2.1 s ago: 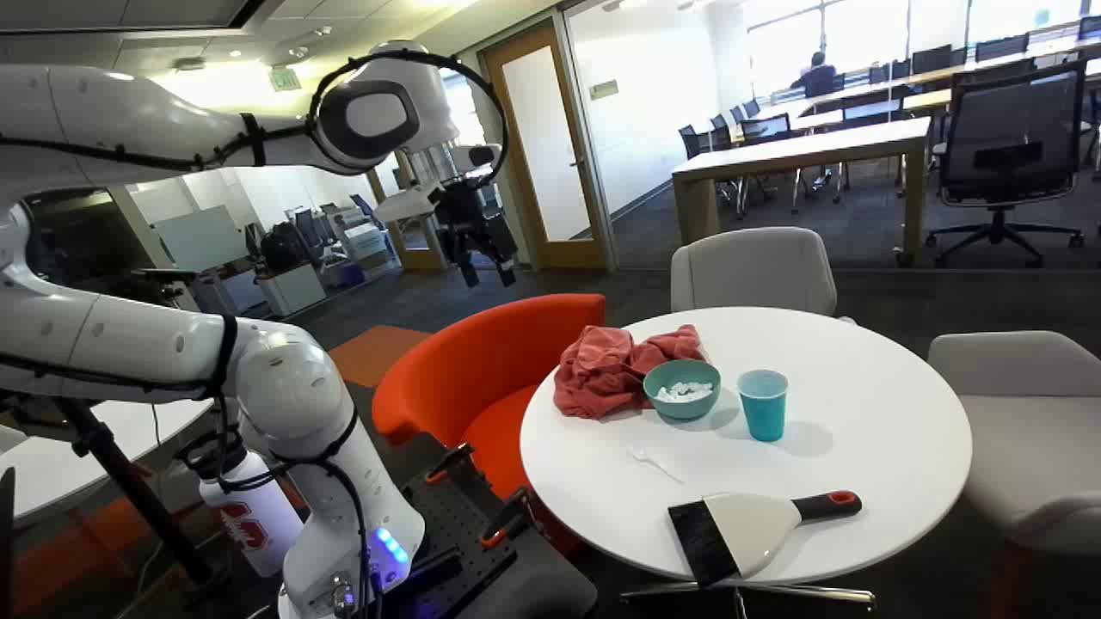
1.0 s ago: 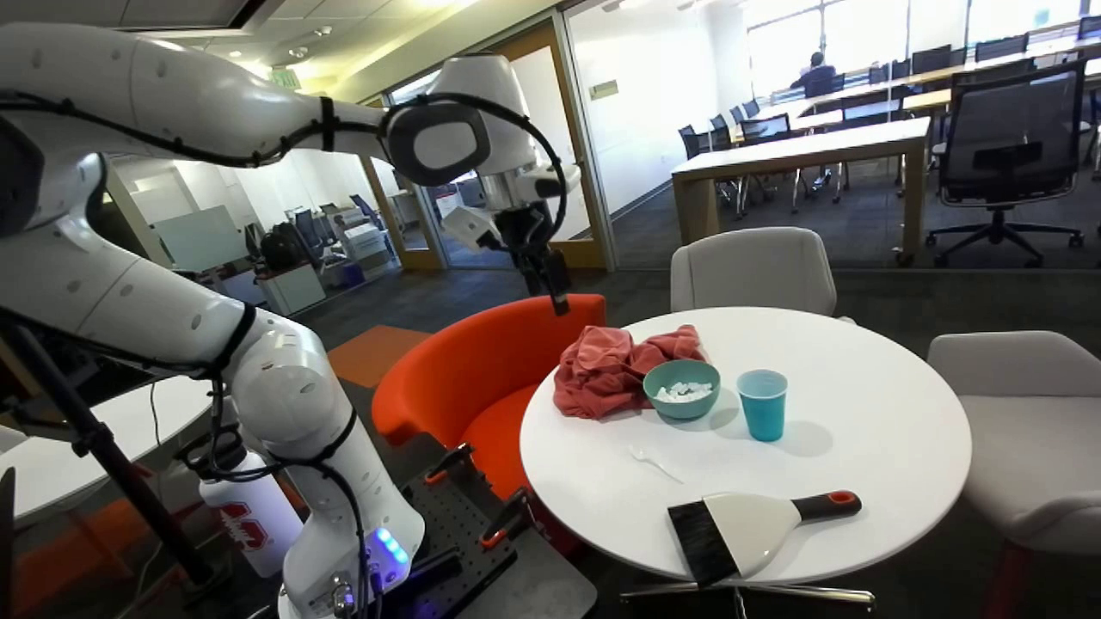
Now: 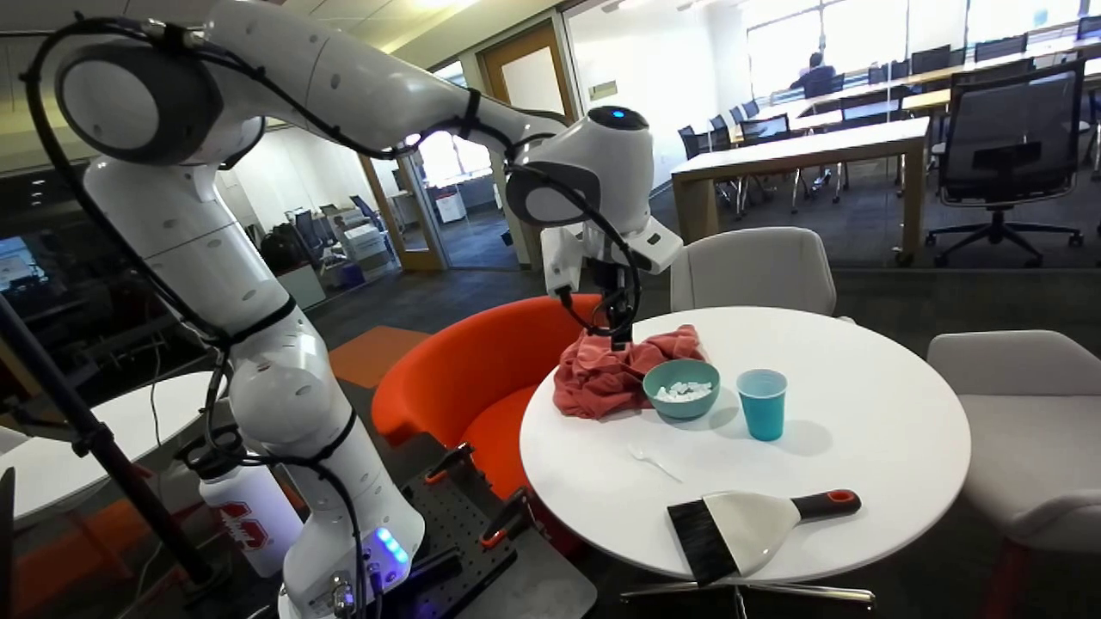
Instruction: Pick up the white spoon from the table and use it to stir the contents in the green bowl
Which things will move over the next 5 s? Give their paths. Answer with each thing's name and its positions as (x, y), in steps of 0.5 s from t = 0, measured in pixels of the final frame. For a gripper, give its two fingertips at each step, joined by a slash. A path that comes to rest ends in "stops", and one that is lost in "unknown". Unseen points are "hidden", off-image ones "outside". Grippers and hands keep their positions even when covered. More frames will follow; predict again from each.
gripper: (620, 348)/(610, 311) (639, 368)/(644, 327) (646, 412)/(662, 375) (647, 438)/(672, 407) (648, 443)/(673, 412) (650, 478)/(673, 448) (653, 487)/(675, 456) (655, 493)/(679, 463) (651, 478)/(678, 453) stops

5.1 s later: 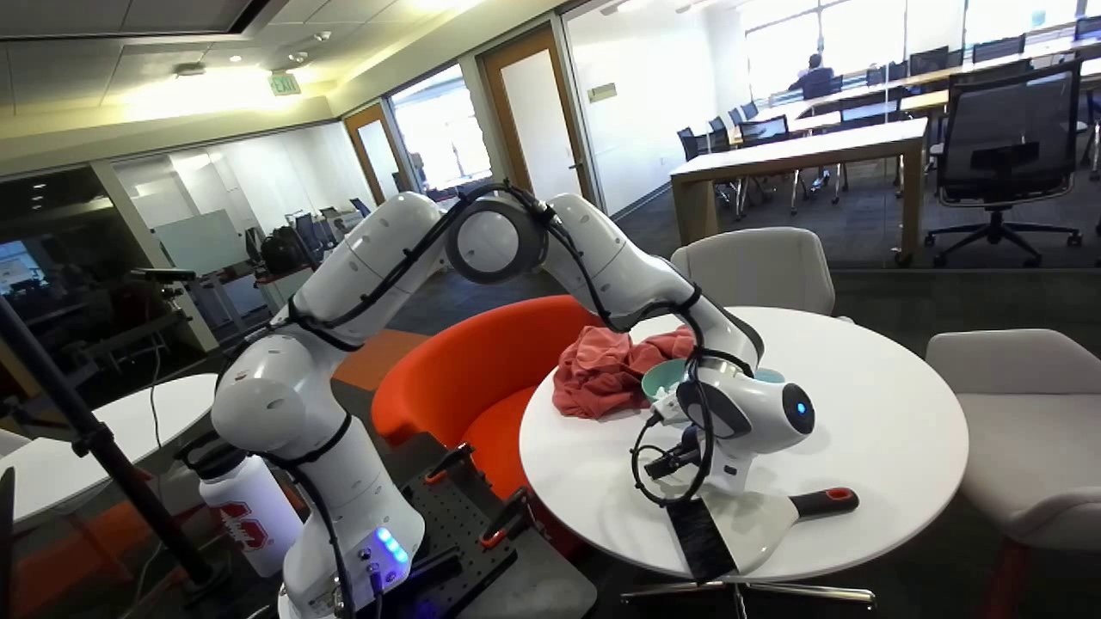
white plastic spoon: (654, 463) (654, 463) (654, 463) (653, 459) (647, 450) (634, 436) (635, 418) (663, 388) (683, 361) stops
gripper: (650, 472)/(679, 452) (651, 474)/(678, 453) (651, 473)/(664, 463) (651, 472)/(655, 469) (652, 466)/(655, 462) (653, 435)/(655, 430) (644, 427)/(646, 422) (672, 401)/(672, 396) (692, 360)/(691, 357) stops

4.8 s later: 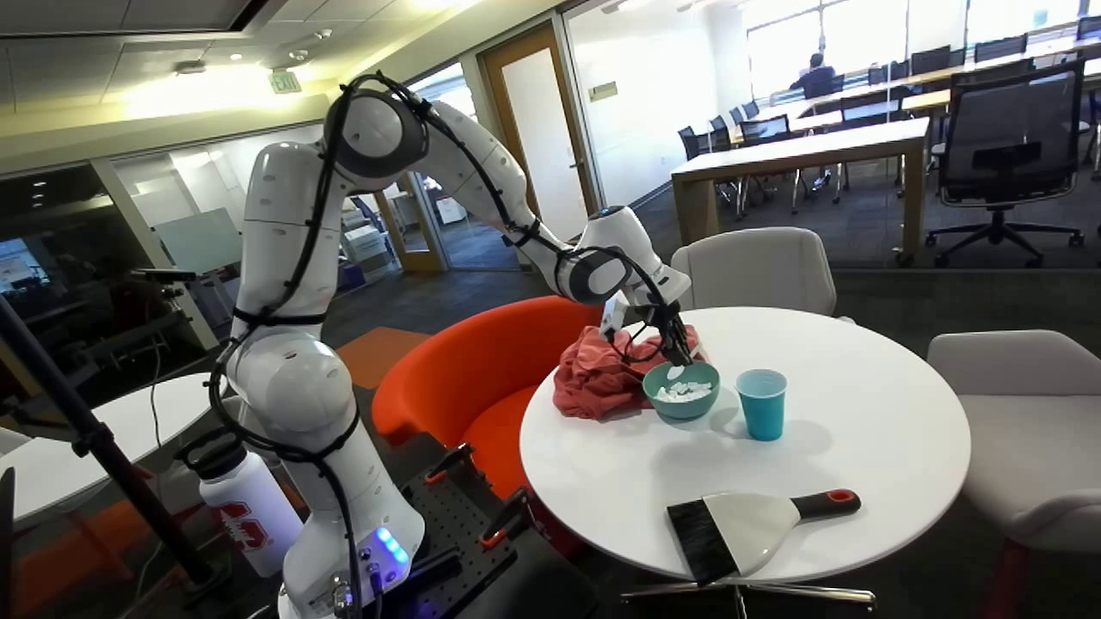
gripper: (691, 365)/(691, 361) (689, 358)/(688, 355) (687, 380)/(686, 377) (700, 382)/(699, 379) (708, 381)/(707, 378) (713, 373)/(712, 370) (712, 365)/(711, 362) (698, 367)/(696, 364) (694, 362)/(693, 360) (686, 368)/(685, 366) (681, 378)/(680, 376)

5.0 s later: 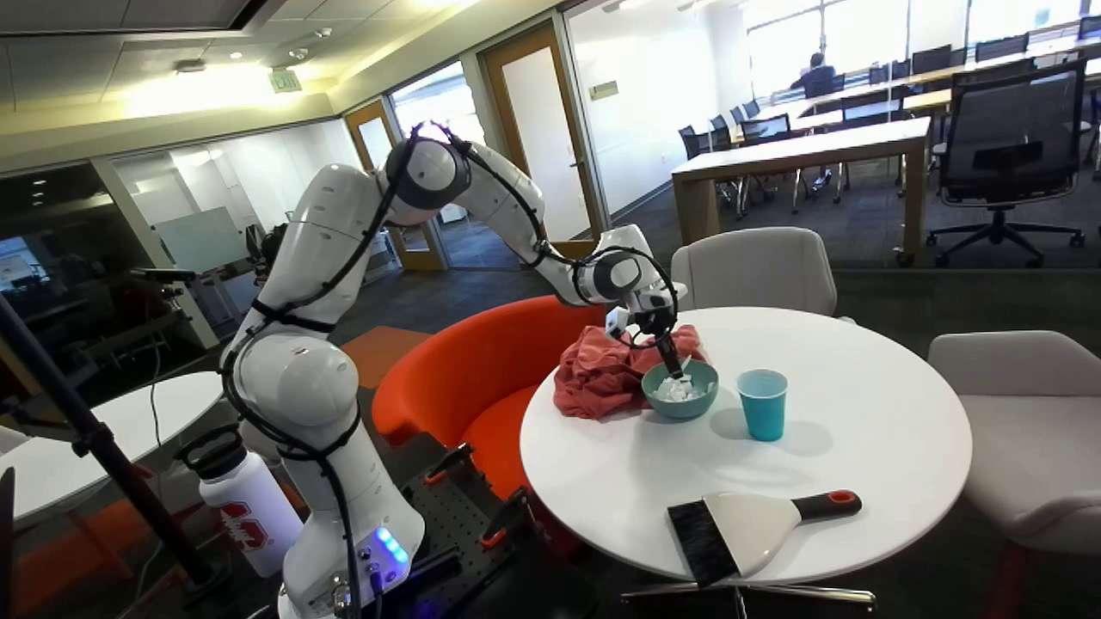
white plastic spoon: (674, 378) (684, 379) (695, 376) (697, 373) (699, 371) (702, 372) (699, 373) (687, 375) (685, 372) (683, 362) (665, 358)
gripper: (681, 378)/(680, 376) (691, 381)/(689, 379) (702, 378)/(701, 377) (705, 372)/(704, 370) (707, 373)/(706, 371) (711, 372)/(710, 370) (706, 375)/(705, 372) (692, 375)/(691, 372) (693, 372)/(692, 369) (695, 362)/(694, 359) (671, 355)/(670, 352)

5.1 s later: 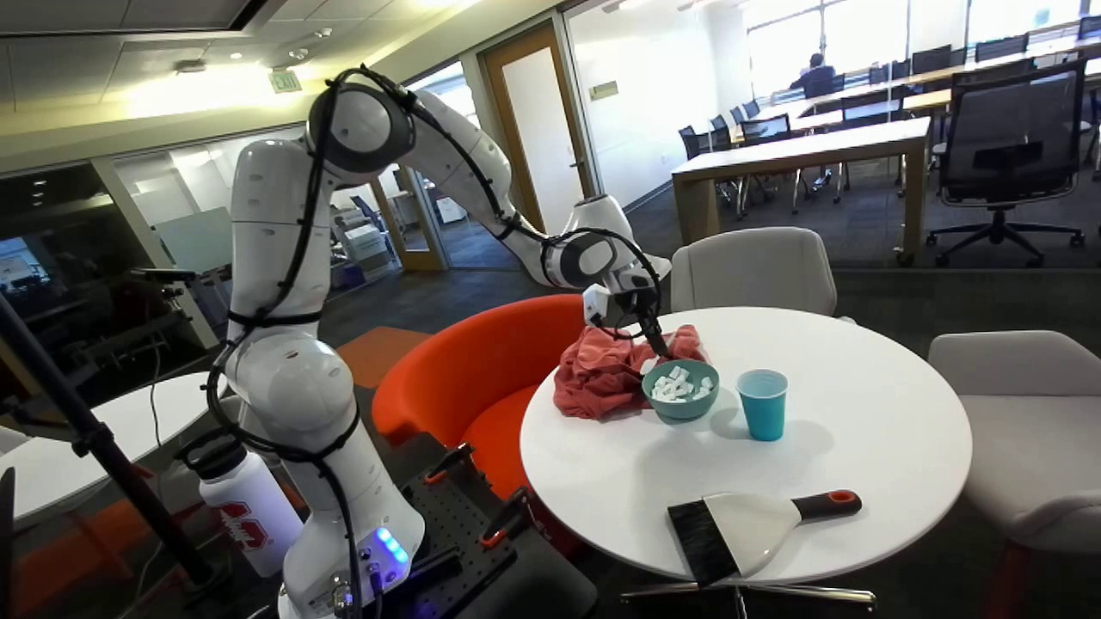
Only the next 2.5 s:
white plastic spoon: (662, 358) (631, 369) (621, 404) (622, 443) (626, 461) (629, 474)
gripper: (666, 355)/(664, 352) (636, 373)/(636, 369) (627, 411)/(627, 407) (629, 451)/(631, 447) (636, 464)/(642, 451) (645, 434)/(654, 406)

